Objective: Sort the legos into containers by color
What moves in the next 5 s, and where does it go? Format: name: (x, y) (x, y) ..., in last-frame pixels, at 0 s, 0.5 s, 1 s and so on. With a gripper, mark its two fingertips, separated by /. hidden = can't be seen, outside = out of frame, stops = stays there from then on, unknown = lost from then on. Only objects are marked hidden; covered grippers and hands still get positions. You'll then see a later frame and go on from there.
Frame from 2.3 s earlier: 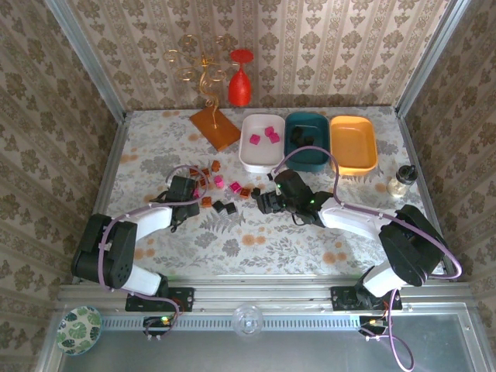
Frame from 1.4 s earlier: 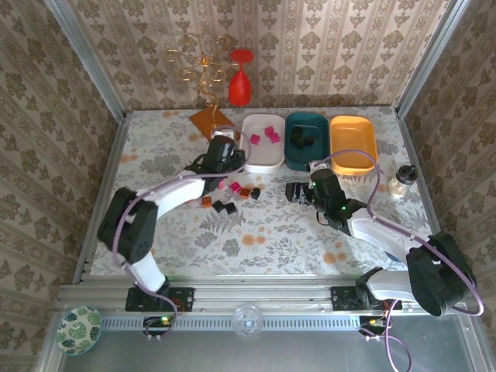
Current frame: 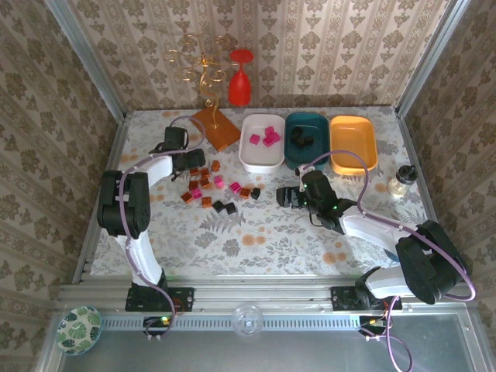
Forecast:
robot's left gripper: (182, 163)/(200, 159) (186, 170)/(197, 167) (213, 159)/(221, 159) (293, 152)/(300, 155) (295, 182)/(302, 185) (290, 190)/(304, 197) (237, 191)/(254, 194) (222, 190)/(240, 192) (208, 188)/(226, 188) (188, 186)/(207, 182) (196, 160)/(207, 156)
robot's right gripper: (280, 191)/(301, 189) (280, 191)/(301, 189) (290, 185)/(312, 184) (325, 179)/(351, 183) (330, 178)/(355, 183) (330, 181)/(355, 188) (298, 197)/(322, 199) (289, 200)/(299, 199) (320, 160)/(327, 162) (342, 130)/(357, 139) (315, 139)/(336, 145)

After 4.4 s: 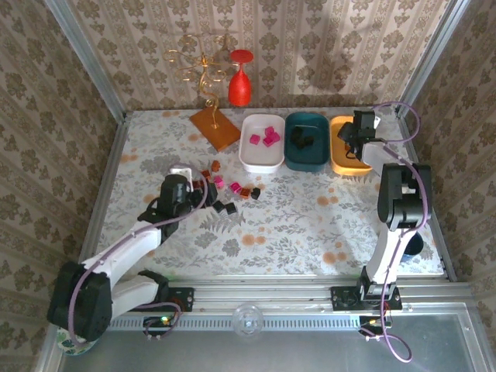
brown lego brick: (245, 192) (245, 192) (245, 192) (261, 205) (262, 205) (263, 205) hidden hidden hidden hidden (357, 153)
brown lego brick: (215, 166) (215, 166) hidden hidden (248, 194) stops
brown lego brick: (205, 173) (205, 173) (220, 186) (237, 202) stops
pink lego brick: (219, 181) (219, 181) (228, 191) (243, 209) stops
pink lego brick: (236, 187) (236, 187) (236, 187) (251, 202) stops
black lego brick: (256, 193) (256, 193) (256, 193) (267, 197) (267, 197) hidden (268, 195) stops
robot's left gripper: (193, 189)/(213, 186) (193, 162)/(205, 158) (220, 171)/(229, 168) (242, 181)/(252, 180) (210, 181)/(225, 178) (204, 184)/(219, 181) (202, 184)/(217, 181) (209, 181)/(224, 179) (207, 185)/(223, 184) (211, 192)/(227, 194) (221, 198)/(237, 205)
robot's right gripper: (346, 130)/(359, 138) (314, 134)/(335, 141) (312, 157)/(332, 163) (281, 180)/(301, 181) (265, 218)/(279, 213) (261, 210)/(272, 205) (264, 210)/(272, 207) (331, 153)/(338, 155) (350, 133)/(364, 143) (287, 180)/(309, 179) (267, 203)/(283, 196)

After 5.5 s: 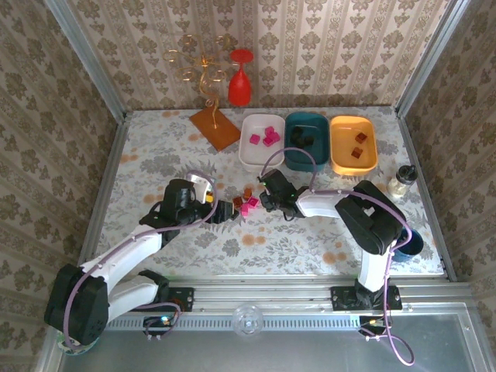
robot's left gripper: (213, 198)/(232, 205) (213, 198)/(231, 204) (211, 195)/(231, 201) (199, 191)/(221, 195) (179, 203)/(198, 199) (179, 206)/(193, 202) (181, 197)/(192, 194) (199, 184)/(207, 183) (294, 149)/(302, 152) (340, 150)/(346, 154) (336, 146)/(349, 154)
robot's right gripper: (266, 197)/(271, 195) (296, 153)/(301, 154) (304, 121)/(312, 124) (291, 142)/(308, 146) (269, 188)/(288, 183) (271, 194)/(291, 189) (273, 193)/(292, 187) (281, 189)/(301, 185) (341, 170)/(365, 178) (357, 175)/(381, 185) (358, 176)/(381, 187)

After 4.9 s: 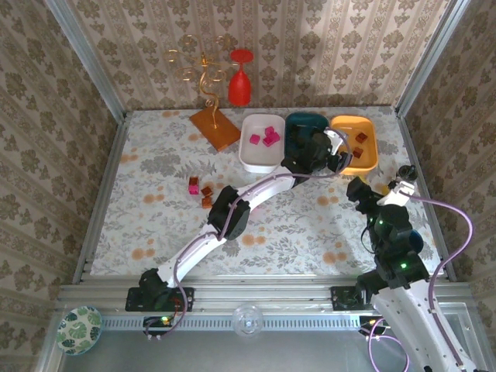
brown lego brick: hidden hidden (248, 194) hidden hidden hidden hidden hidden (337, 135) stops
robot's left gripper: (338, 147)/(349, 154) (321, 141)/(336, 151) (223, 155)/(242, 159) (188, 189)/(208, 189) (185, 198)/(206, 198) (186, 199)/(206, 199) (208, 195)/(227, 197) (228, 188)/(247, 194) (204, 196)/(224, 198) stops
robot's right gripper: (359, 176)/(383, 186) (356, 176)/(380, 186) (285, 198)/(309, 196) (242, 191)/(260, 185) (247, 191)/(259, 187) (253, 191)/(259, 190) (313, 155)/(319, 156) (339, 135)/(355, 144) (267, 183)/(290, 179) (248, 202)/(268, 195) (251, 204)/(271, 197)

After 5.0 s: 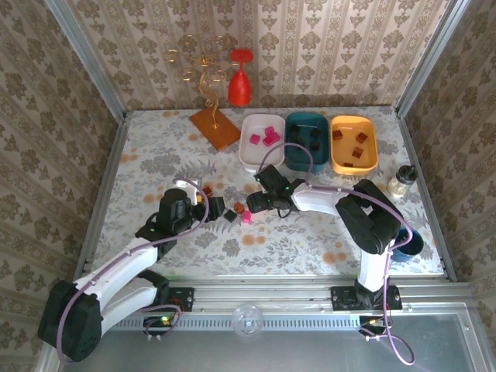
pink lego brick: (246, 217) (246, 217) (246, 217) (246, 217) (246, 217) hidden hidden hidden hidden (248, 150) (248, 150)
robot's left gripper: (201, 197)/(221, 198) (201, 197)/(221, 198) (201, 197)/(221, 198) (201, 199)/(221, 200) (199, 206)/(221, 208) (192, 202)/(215, 204) (189, 202)/(212, 203) (193, 204)/(215, 206) (183, 202)/(207, 202) (173, 206)/(196, 203) (177, 208)/(199, 205)
robot's right gripper: (254, 203)/(272, 197) (263, 203)/(272, 200) (262, 165)/(270, 164) (257, 137)/(273, 138) (247, 219)/(267, 207) (246, 215)/(260, 205) (255, 200)/(262, 196) (261, 159)/(269, 159) (242, 150)/(260, 149) (227, 198)/(244, 189) (233, 204)/(248, 195)

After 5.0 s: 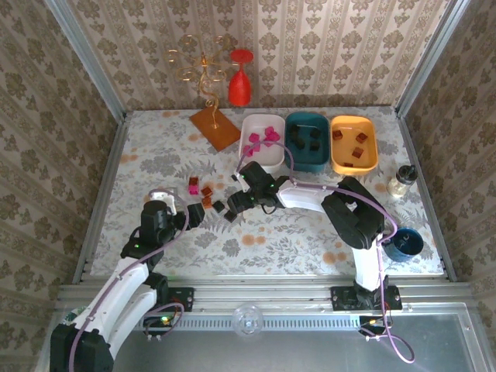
robot's left gripper: (177, 208)/(199, 205) (177, 207)/(199, 205) (177, 207)/(200, 205) (182, 207)/(204, 205) (223, 207)/(242, 214) (273, 177)/(292, 186) (226, 166)/(248, 171) (174, 195)/(197, 192) (175, 203)/(198, 199) (181, 204)/(202, 202) (210, 201)/(229, 203)
robot's right gripper: (233, 204)/(248, 195) (234, 206)/(249, 197) (243, 201)/(251, 196) (267, 190)/(273, 188) (337, 147)/(343, 150) (344, 130)/(353, 136) (302, 138)/(324, 141) (231, 219)/(250, 205) (226, 217)/(238, 206) (232, 211)/(239, 206) (282, 167)/(288, 168)

